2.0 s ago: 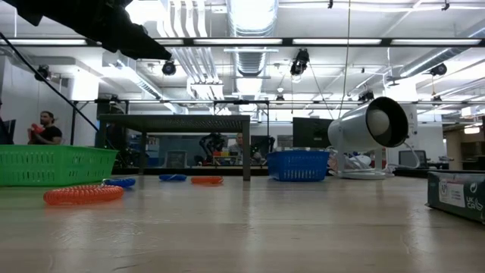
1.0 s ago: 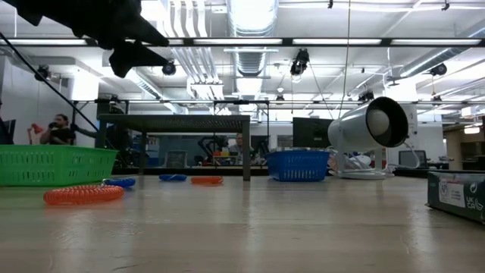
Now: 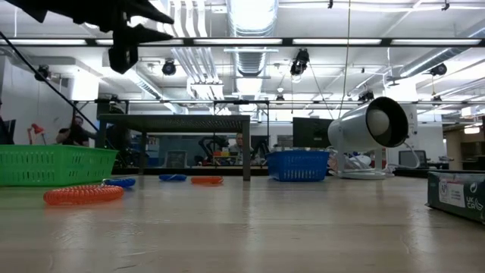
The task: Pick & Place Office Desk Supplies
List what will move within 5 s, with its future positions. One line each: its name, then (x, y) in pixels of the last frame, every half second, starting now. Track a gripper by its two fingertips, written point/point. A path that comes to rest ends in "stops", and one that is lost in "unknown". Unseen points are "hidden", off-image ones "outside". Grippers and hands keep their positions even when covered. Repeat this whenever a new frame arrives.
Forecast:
green and yellow cardboard box: (476, 196) (476, 196) (476, 196) (476, 196) (471, 197) (464, 199) (458, 200) (393, 196) (355, 192) (350, 191) (345, 188)
robot's left gripper: (174, 37)/(174, 23) (206, 21)/(207, 4) (267, 27)/(264, 13) (319, 26)/(315, 8) (317, 39)/(316, 26) (322, 85)/(321, 76) (332, 66)/(332, 56) (309, 108)/(307, 102) (298, 127)/(297, 126) (294, 163)/(293, 165) (285, 173)/(283, 176)
robot's right gripper: outside outside outside outside outside outside outside (369, 187)/(369, 187) (336, 173)/(336, 173) (349, 134)/(349, 134) (396, 159)/(396, 159)

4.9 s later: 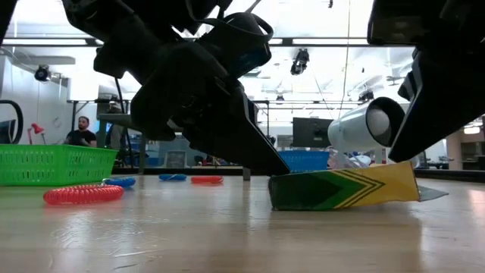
robot's right gripper: (394, 159)/(394, 159) (411, 154)/(411, 154) (480, 25)/(479, 25) outside outside outside outside outside/(480, 25) outside/(474, 24) outside outside

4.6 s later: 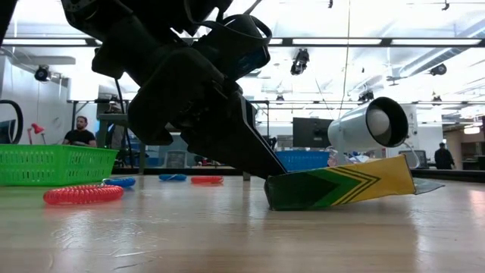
green and yellow cardboard box: (341, 185) (341, 185) (341, 185) (341, 185) (341, 185) (341, 185) (341, 185) (339, 184) (330, 179) (333, 185) (334, 189)
robot's right gripper: outside outside (445, 46)/(463, 91) (448, 118)/(480, 156) (418, 131)/(451, 165) (410, 147)/(443, 182) (394, 162)/(426, 196) (385, 164)/(416, 196) (357, 153)/(384, 184) (369, 166)/(376, 175) (376, 175)/(377, 175)

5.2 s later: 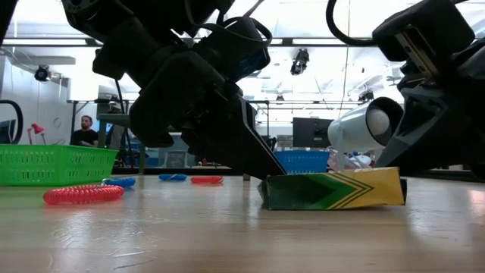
robot's left gripper: (283, 177)/(281, 180) (283, 177)/(281, 180) (283, 177)/(281, 180) (283, 177)/(281, 180) (283, 177)/(281, 180) (283, 177)/(281, 180) (285, 167)/(288, 170) (285, 162)/(289, 165) stops
robot's right gripper: (376, 174)/(376, 175) (378, 176)/(378, 176) (385, 183)/(385, 183) (398, 196)/(399, 196) (398, 195)/(398, 196) (390, 178)/(390, 178) (384, 161)/(384, 161) (381, 158)/(381, 158) (371, 137)/(371, 137) (394, 145)/(402, 156) (408, 172)/(419, 183)

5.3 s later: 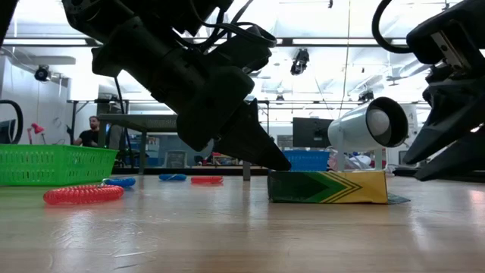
green and yellow cardboard box: (327, 187) (327, 187) (327, 187) (327, 187) (323, 186) (319, 186) (318, 186) (307, 188) (298, 189) (291, 188) (284, 188)
robot's left gripper: (285, 161)/(289, 164) (284, 162)/(288, 165) (283, 163)/(287, 166) (283, 163)/(287, 166) (276, 170)/(279, 175) (276, 170)/(278, 175) (275, 171)/(277, 176) (265, 175)/(263, 180) (257, 163)/(254, 167) (245, 174)/(241, 179) (243, 174)/(239, 179)
robot's right gripper: (404, 165)/(413, 177) (400, 169)/(409, 180) (400, 167)/(409, 178) (400, 167)/(408, 178) (395, 166)/(404, 177) (387, 164)/(395, 175) (387, 164)/(396, 175) (387, 165)/(396, 176) (387, 165)/(396, 176) (387, 164)/(396, 175) (372, 194)/(382, 205)

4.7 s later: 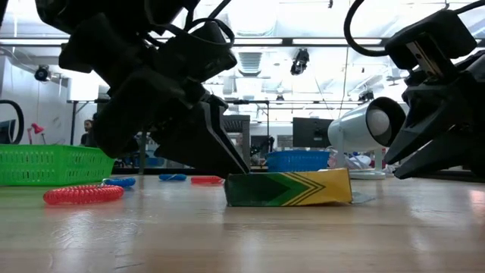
green and yellow cardboard box: (289, 188) (281, 188) (276, 187) (273, 188) (270, 188) (266, 189) stops
robot's left gripper: (246, 173)/(242, 178) (237, 174)/(232, 178) (235, 173)/(229, 177) (229, 171)/(222, 175) stops
robot's right gripper: (386, 164)/(395, 175) (358, 183)/(367, 194) (353, 197)/(363, 208) (351, 189)/(361, 200) (335, 176)/(345, 187) (336, 175)/(347, 188) (362, 193)/(373, 201) (348, 195)/(355, 200) (328, 193)/(335, 199) (319, 201)/(326, 206) (320, 217)/(321, 217)

